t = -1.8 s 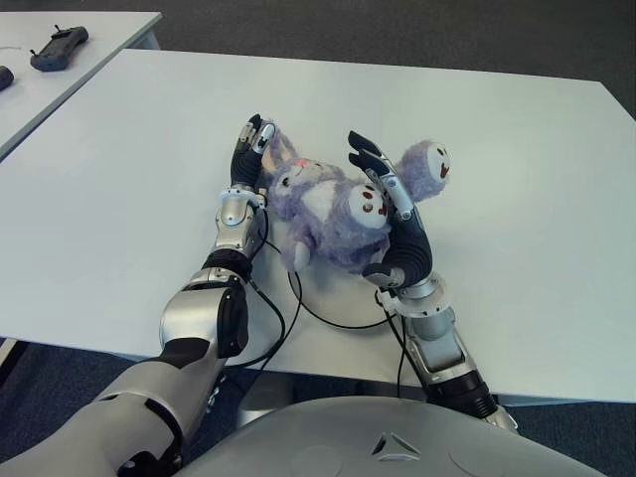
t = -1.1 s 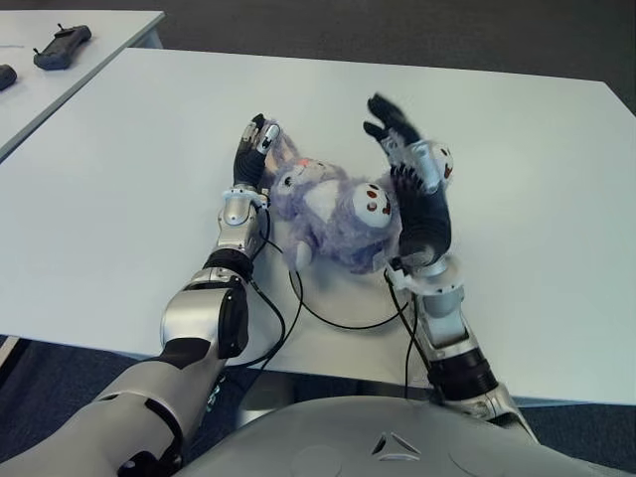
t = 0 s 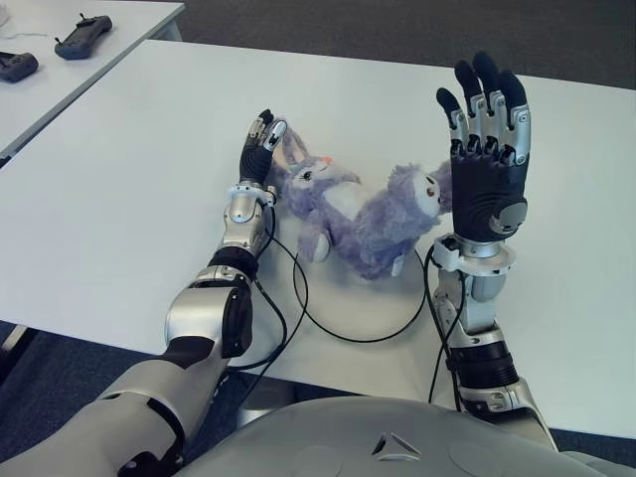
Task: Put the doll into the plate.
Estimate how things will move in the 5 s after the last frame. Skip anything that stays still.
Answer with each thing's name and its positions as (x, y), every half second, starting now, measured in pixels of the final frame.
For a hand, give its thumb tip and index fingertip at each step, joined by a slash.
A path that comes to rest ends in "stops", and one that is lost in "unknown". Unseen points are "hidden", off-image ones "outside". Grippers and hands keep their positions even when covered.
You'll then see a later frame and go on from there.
purple plush rabbit doll: (365, 207) (364, 206) (364, 206) (364, 206) (364, 206) (364, 206) (364, 206) (365, 203) (366, 200) (368, 196) (372, 195)
right robot hand: (502, 220)/(507, 72) (508, 226)/(513, 81) (508, 228)/(514, 81) (507, 228)/(512, 81) (508, 228)/(514, 82) (509, 228)/(515, 82) (509, 228)/(515, 82) (503, 185)/(529, 62) (494, 114)/(554, 27) (485, 58)/(571, 2) (482, 62)/(561, 9)

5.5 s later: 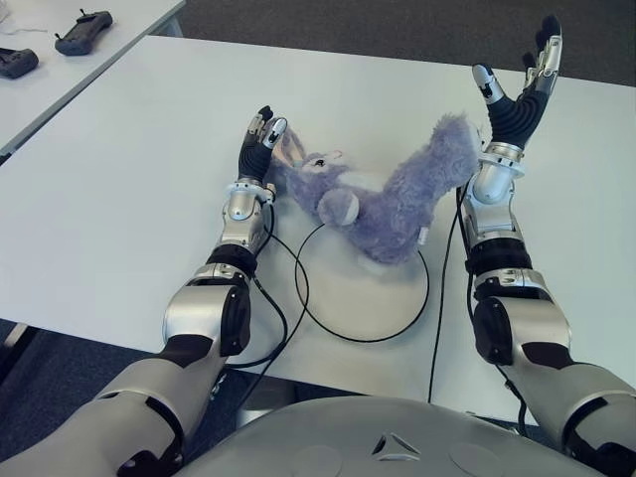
right robot hand: (478, 67)/(552, 17) (470, 73)/(538, 29) (466, 78)/(530, 38) (462, 78)/(523, 39) (458, 79)/(511, 44) (456, 83)/(504, 52) (456, 88)/(500, 60) (459, 91)/(501, 69) (470, 92)/(507, 77) (481, 94)/(514, 85) (488, 96)/(518, 92)

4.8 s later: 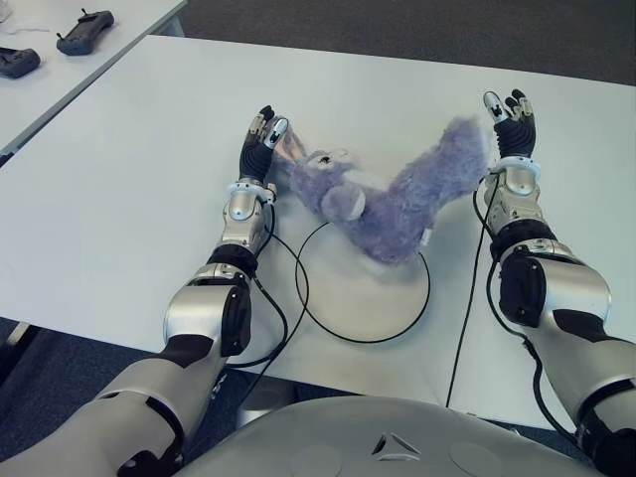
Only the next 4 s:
purple plush rabbit doll: (380, 193) (376, 196) (374, 198) (372, 198) (369, 197) stops
right robot hand: (488, 94)/(518, 90) (487, 99)/(518, 95) (474, 113)/(505, 109) (457, 123)/(490, 117) (441, 128)/(476, 118) (429, 129)/(463, 117) (422, 128)/(453, 116) (421, 127)/(451, 115) (418, 126)/(446, 116)

